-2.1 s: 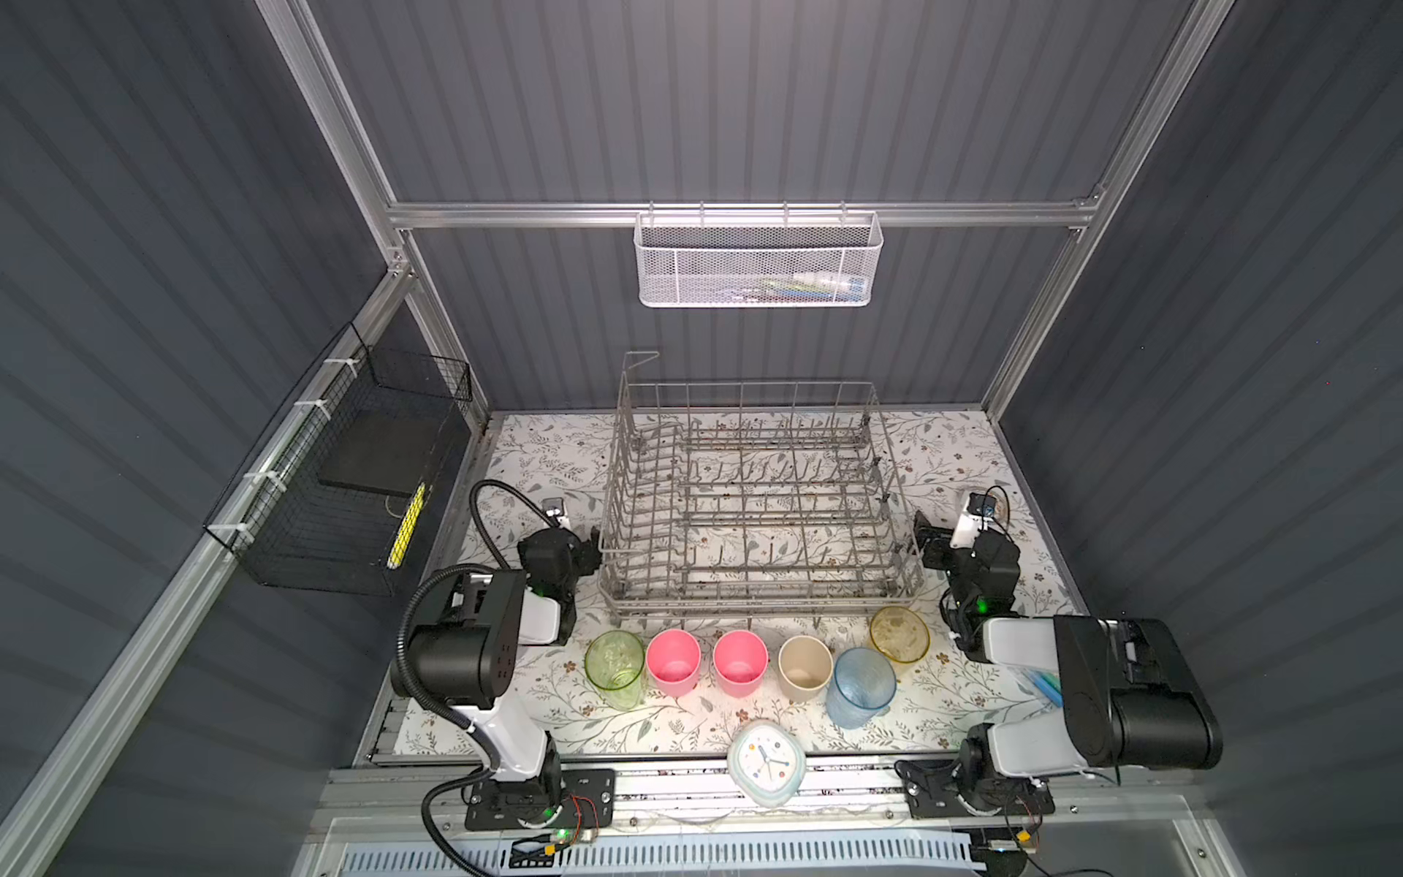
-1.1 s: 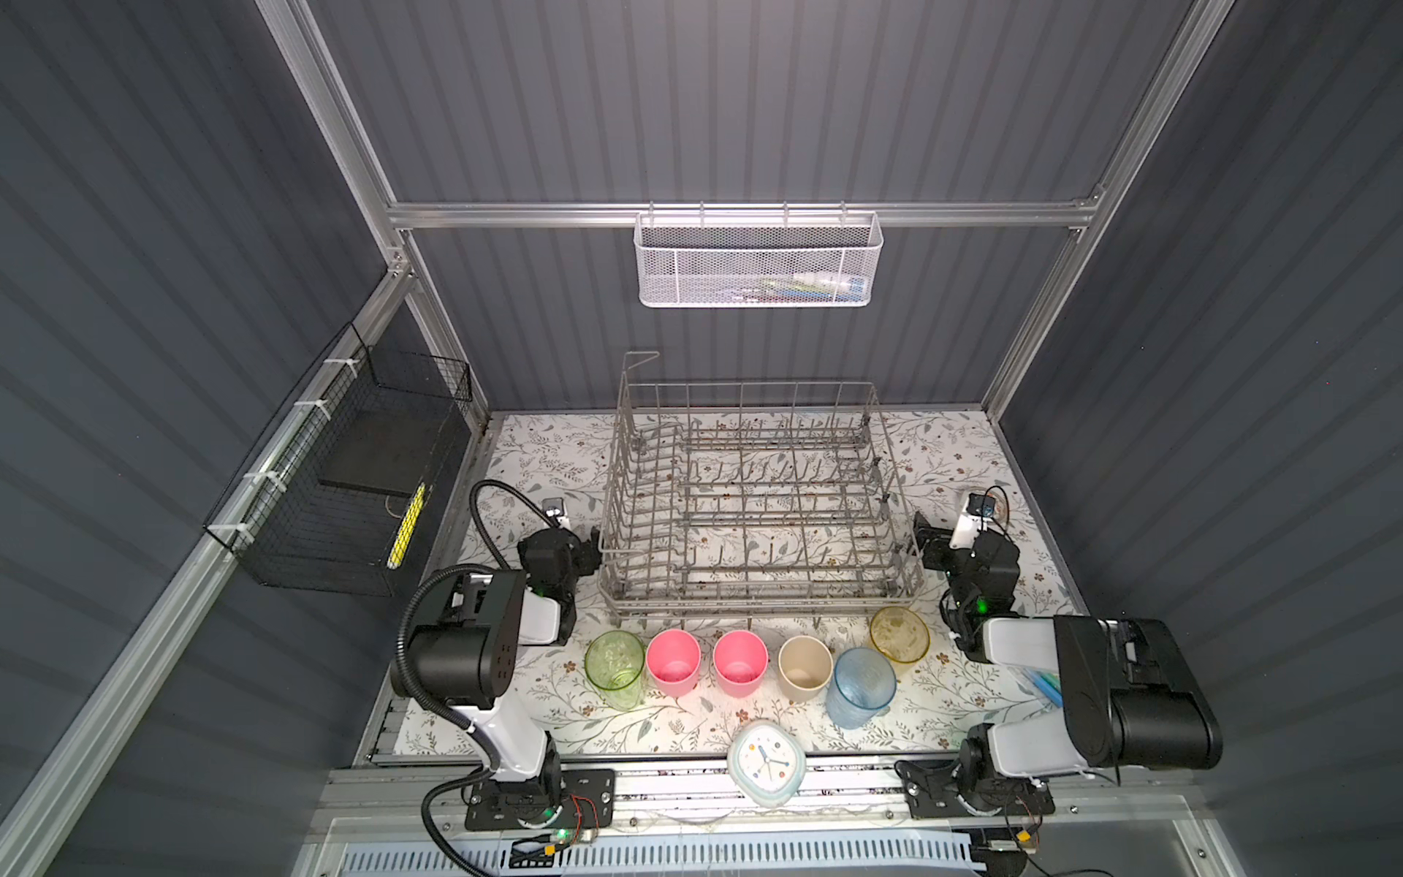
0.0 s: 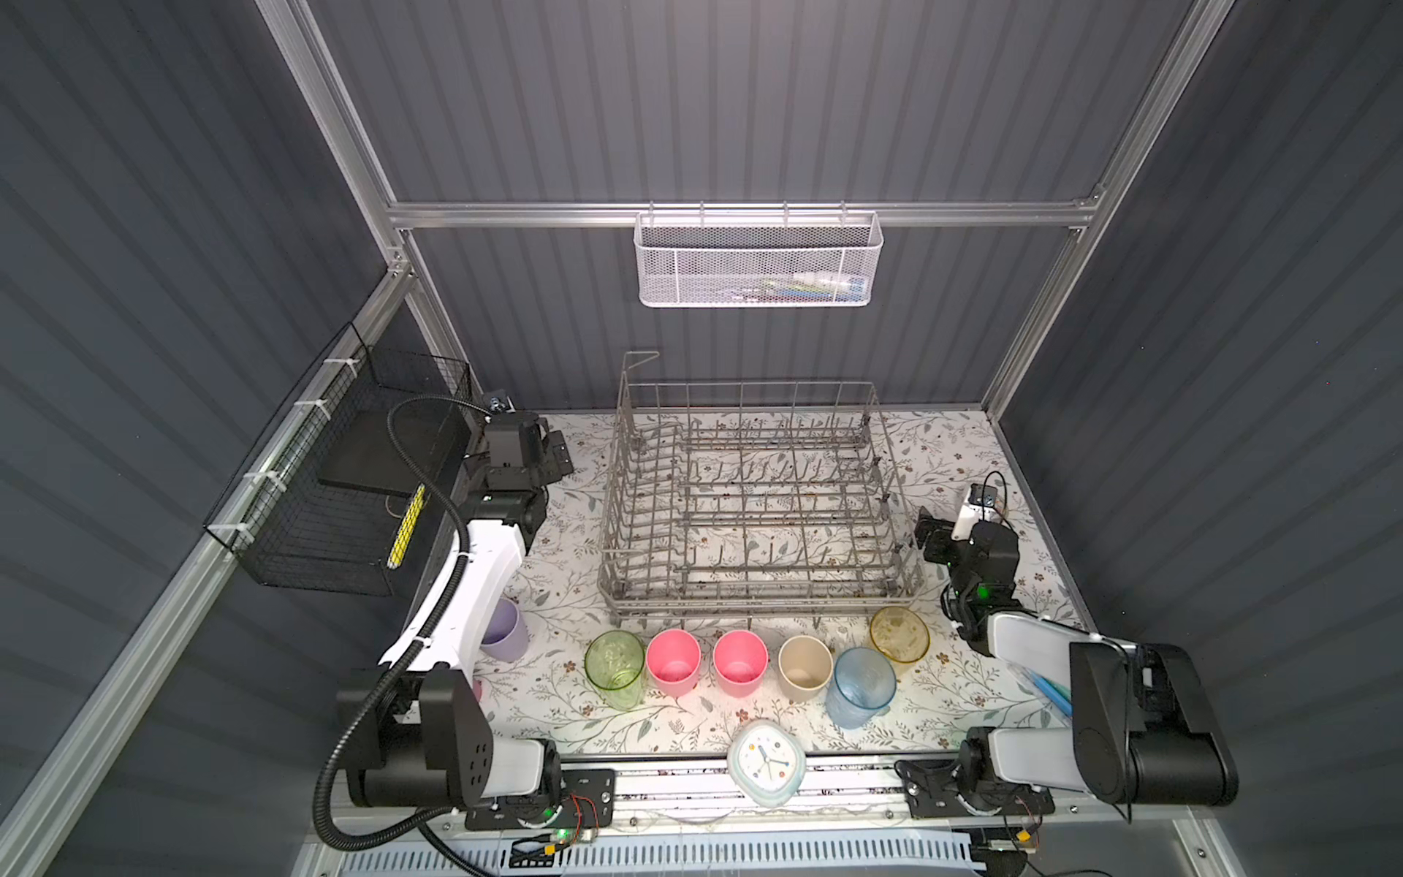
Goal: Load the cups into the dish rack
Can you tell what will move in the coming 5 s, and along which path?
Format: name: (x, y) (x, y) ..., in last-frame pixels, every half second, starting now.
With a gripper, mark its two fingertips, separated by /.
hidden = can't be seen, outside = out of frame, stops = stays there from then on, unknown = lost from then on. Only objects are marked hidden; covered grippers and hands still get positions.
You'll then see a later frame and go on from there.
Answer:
lavender cup: (502, 629) (502, 629) (502, 629) (502, 629) (502, 629) (502, 629) hidden hidden (563, 408) (658, 397) (750, 432)
robot's left gripper: (490, 459)/(549, 443) (493, 543)/(547, 527) (503, 592)/(549, 575) (506, 617)/(547, 598) (518, 618)/(538, 609) (523, 615)/(525, 614) (520, 558)/(521, 557) (528, 486)/(529, 485) (570, 402)/(572, 401) (646, 395)/(647, 394) (726, 431)/(727, 432)
robot's right gripper: (923, 510)/(977, 518) (928, 506)/(983, 516) (929, 508)/(984, 519) (930, 509)/(984, 520) (930, 509)/(984, 521) (930, 510)/(984, 522) (938, 488)/(994, 501) (926, 476)/(982, 485) (885, 459)/(932, 457) (845, 459)/(872, 455) (818, 434)/(815, 440)

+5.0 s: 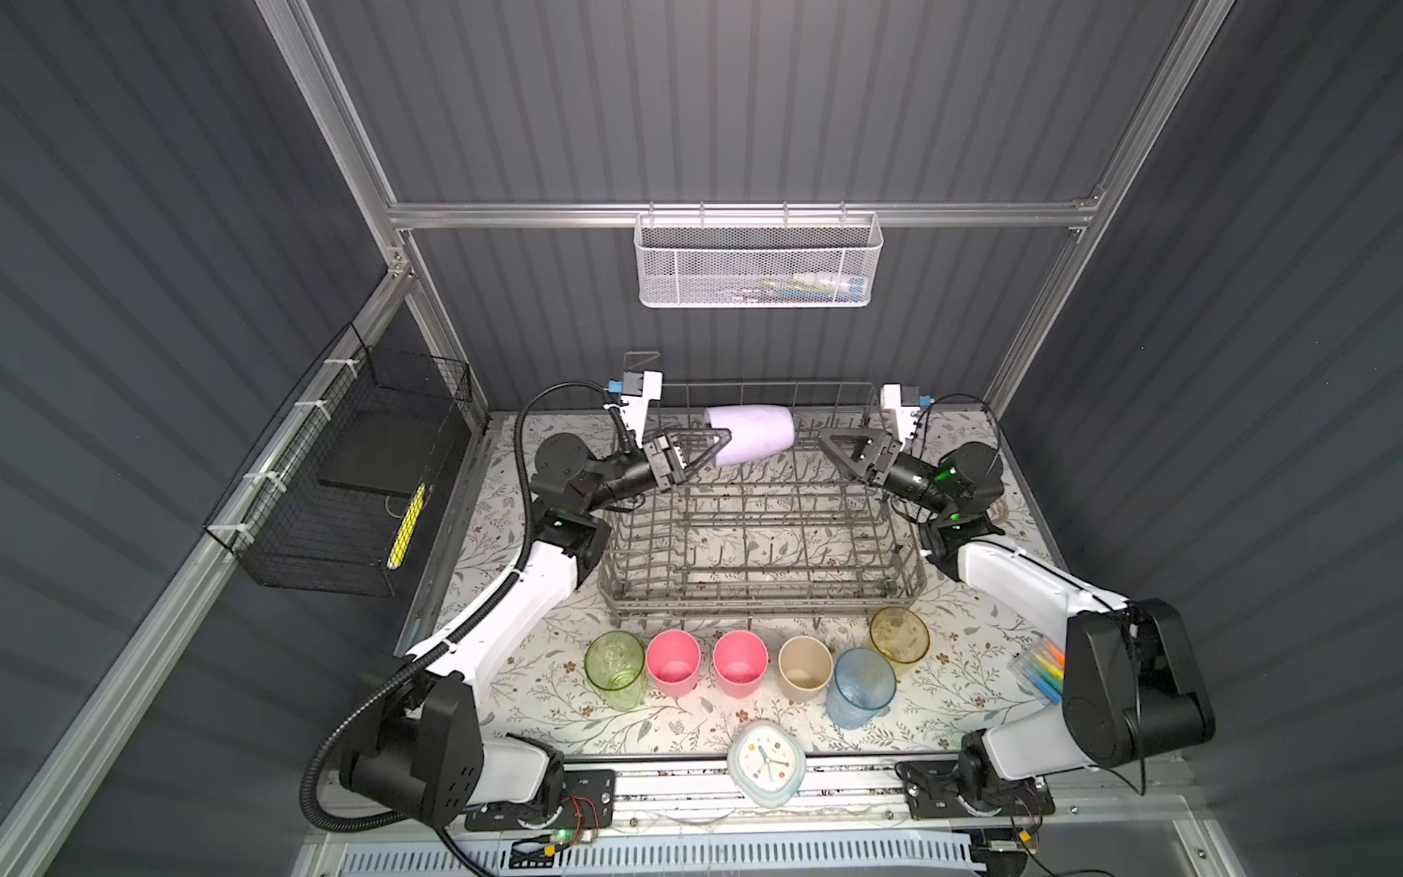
lavender cup: (750, 432) (768, 440) (778, 447) (783, 452) (780, 454) (842, 440) (864, 476) (860, 490) (852, 501) (848, 510) (847, 513)
robot's left gripper: (726, 431)/(727, 432) (749, 441)/(749, 441) (757, 445)/(757, 445) (761, 449)/(762, 449) (761, 449)/(762, 451) (740, 451)/(749, 461) (729, 469)/(743, 481) (726, 476)/(740, 488) stops
robot's right gripper: (818, 434)/(815, 440) (810, 443)/(796, 445) (796, 448)/(784, 449) (789, 451)/(780, 454) (789, 452)/(781, 454) (845, 434)/(854, 436) (860, 473)/(896, 472) (854, 481)/(890, 477) (844, 490)/(879, 486) (837, 502)/(871, 497) (830, 505)/(871, 499)

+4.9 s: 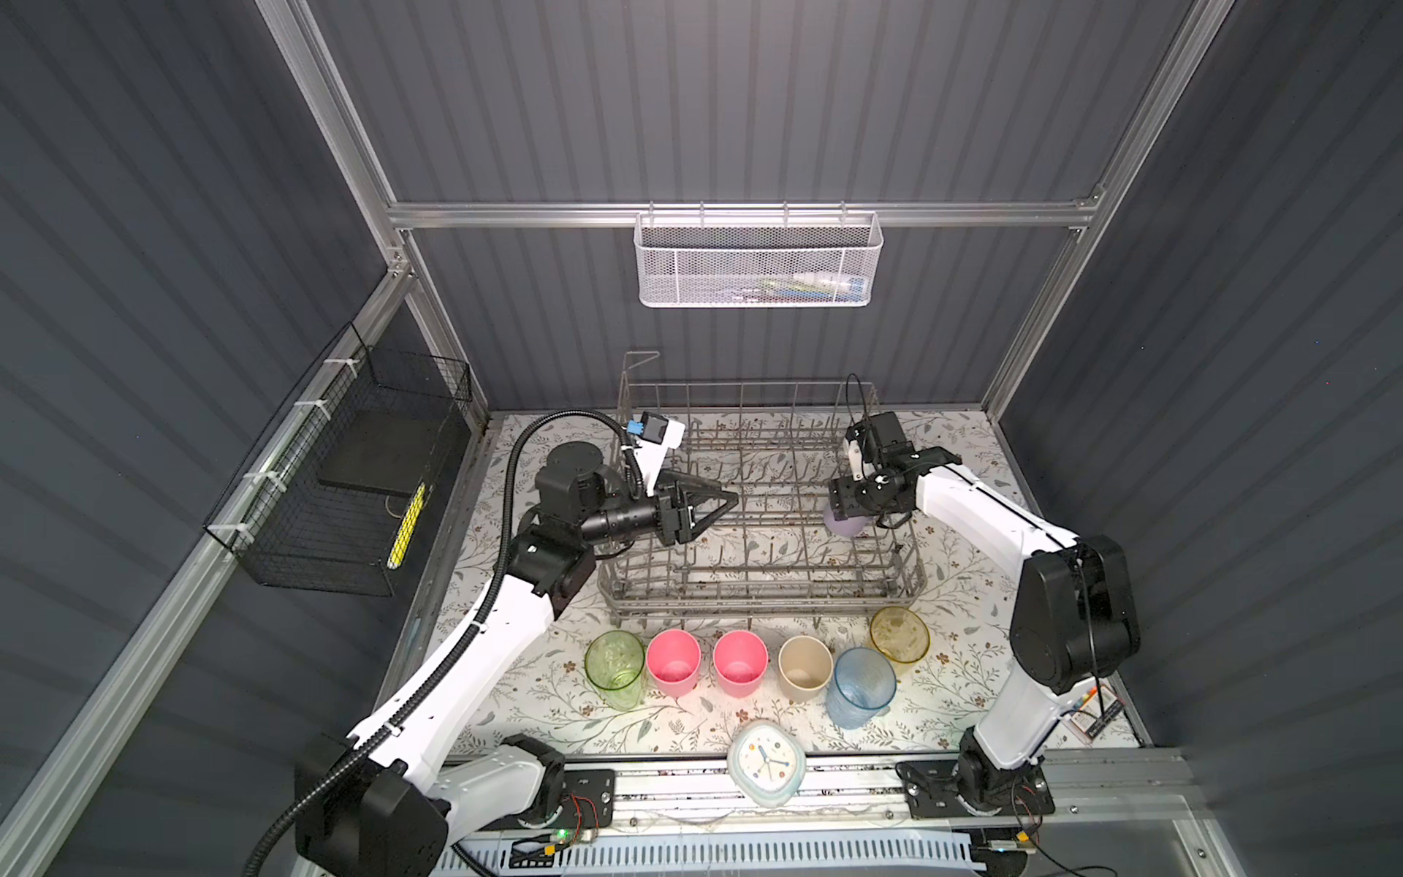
translucent blue tumbler: (859, 686) (859, 686) (859, 686) (859, 686) (859, 686) (859, 686) (859, 686) (860, 686) (865, 685) (879, 638) (882, 585)
robot's right gripper: (834, 505)/(871, 499) (832, 488)/(882, 482) (868, 457)/(922, 450) (866, 597)/(906, 583) (824, 667)/(855, 643) (828, 687)/(851, 670) (826, 693)/(841, 682) (836, 686)/(838, 685) (847, 689)/(849, 688) (863, 654)/(865, 652) (886, 581)/(889, 579)

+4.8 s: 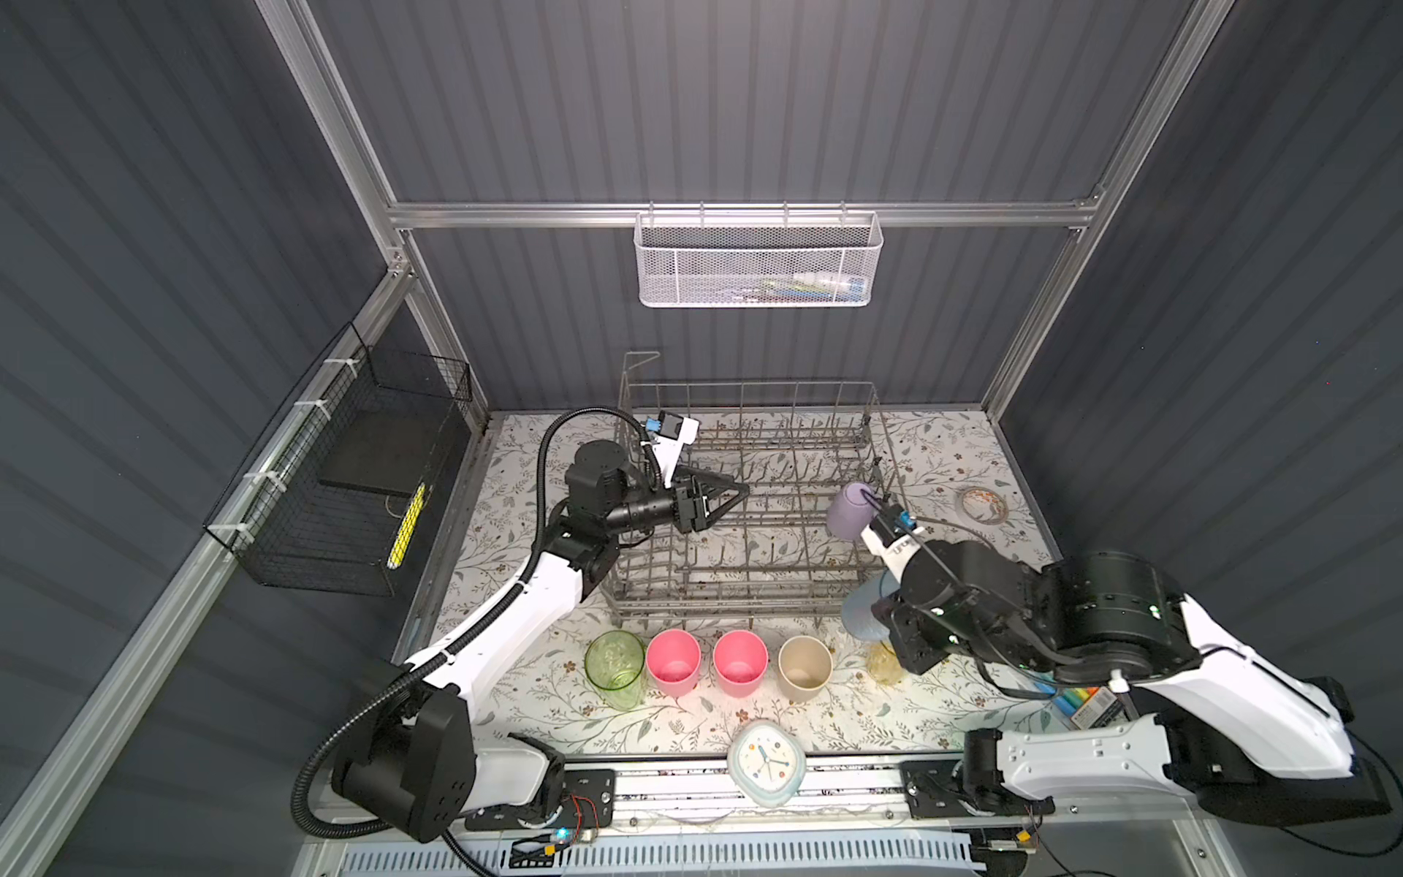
translucent blue tumbler: (888, 610) (873, 549) (845, 515) (809, 496) (776, 478) (775, 477) (760, 457) (737, 449) (701, 471) (700, 486) (701, 494)
robot's left gripper: (736, 480)/(749, 490) (737, 477)/(752, 491) (752, 464)/(758, 486) (764, 472)/(757, 489) (765, 472)/(758, 487) (764, 471)/(759, 485) (756, 465)/(760, 483) (704, 438)/(735, 450) (663, 469)/(700, 477) (668, 479)/(704, 488) (676, 479)/(712, 489)
robot's right gripper: (876, 611)/(878, 609) (901, 542)/(903, 542) (831, 502)/(832, 502) (824, 482)/(824, 482) (816, 471)/(816, 471) (818, 471)/(818, 471) (841, 477)/(843, 477) (900, 493)/(922, 496) (908, 507)/(933, 509) stops

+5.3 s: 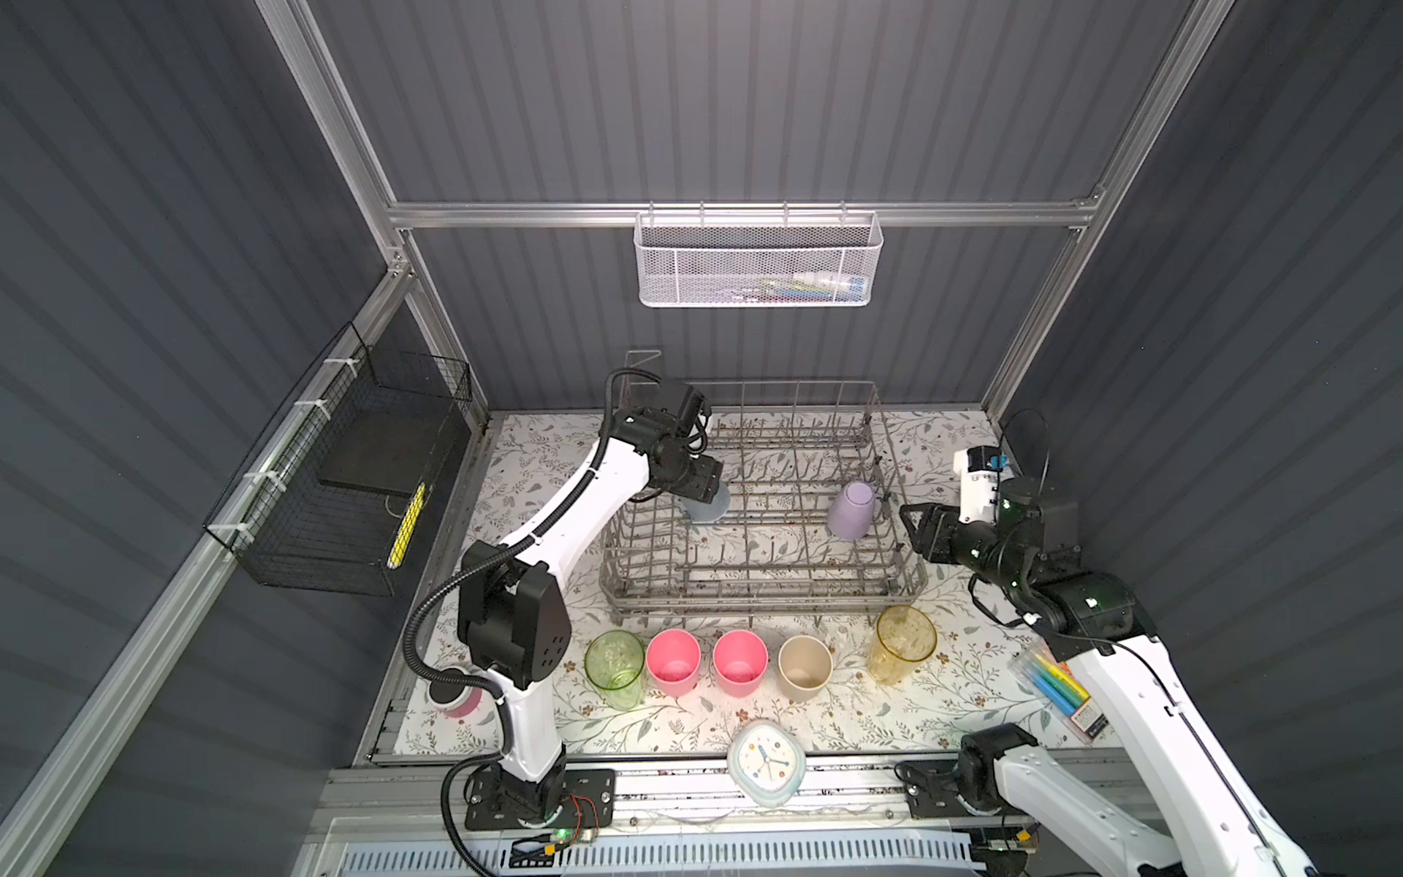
robot's left gripper: (680, 479)/(716, 490) (685, 484)/(719, 496) (683, 485)/(717, 497) (680, 484)/(721, 499) (677, 455)/(723, 471) (676, 436)/(725, 452) stops
robot's right gripper: (902, 509)/(928, 512) (900, 511)/(926, 514) (898, 512)/(926, 515) (896, 512)/(927, 515) (897, 513)/(930, 517) (891, 533)/(925, 534) (871, 598)/(906, 592) (869, 632)/(899, 626) (875, 646)/(896, 642) (878, 647)/(883, 646) (891, 633)/(893, 633)

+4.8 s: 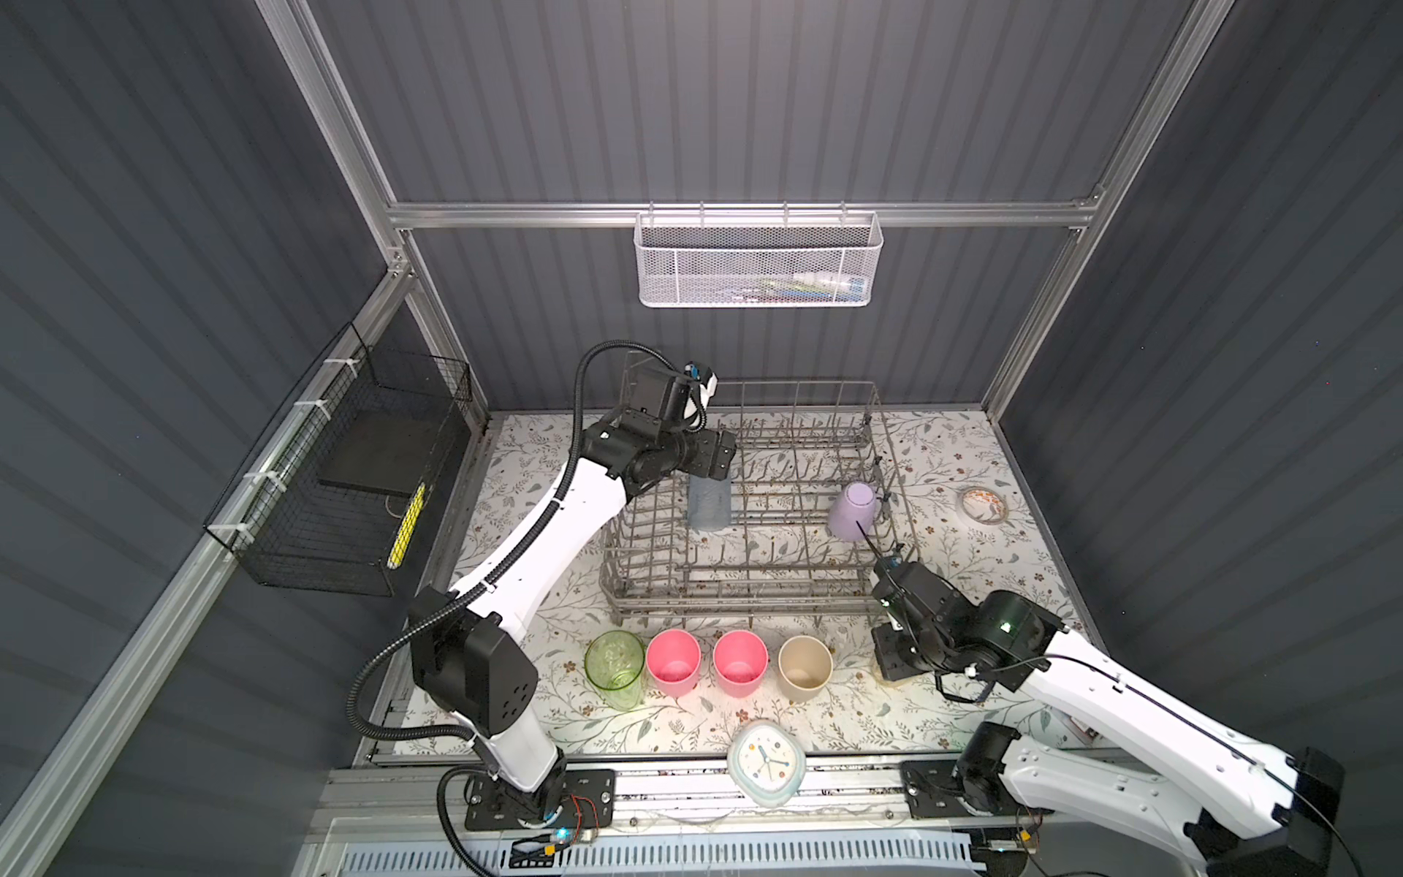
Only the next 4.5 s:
translucent amber tumbler: (901, 645) (924, 613) (935, 575) (900, 542) (863, 516) (842, 502) (826, 488) (816, 481) (809, 480) (802, 478)
robot's left gripper: (686, 435)/(734, 450) (686, 436)/(734, 451) (688, 436)/(737, 452) (706, 438)/(752, 454) (736, 438)/(776, 457) (750, 449)/(778, 468) (761, 446)/(777, 468) (769, 453)/(777, 477) stops
robot's right gripper: (884, 647)/(886, 646) (907, 615)/(910, 615) (929, 576)/(931, 575) (901, 537)/(903, 536) (874, 514)/(875, 514) (867, 498)/(867, 498) (861, 482)/(861, 482) (855, 473)/(854, 474) (841, 471)/(841, 472) (837, 471)/(836, 472)

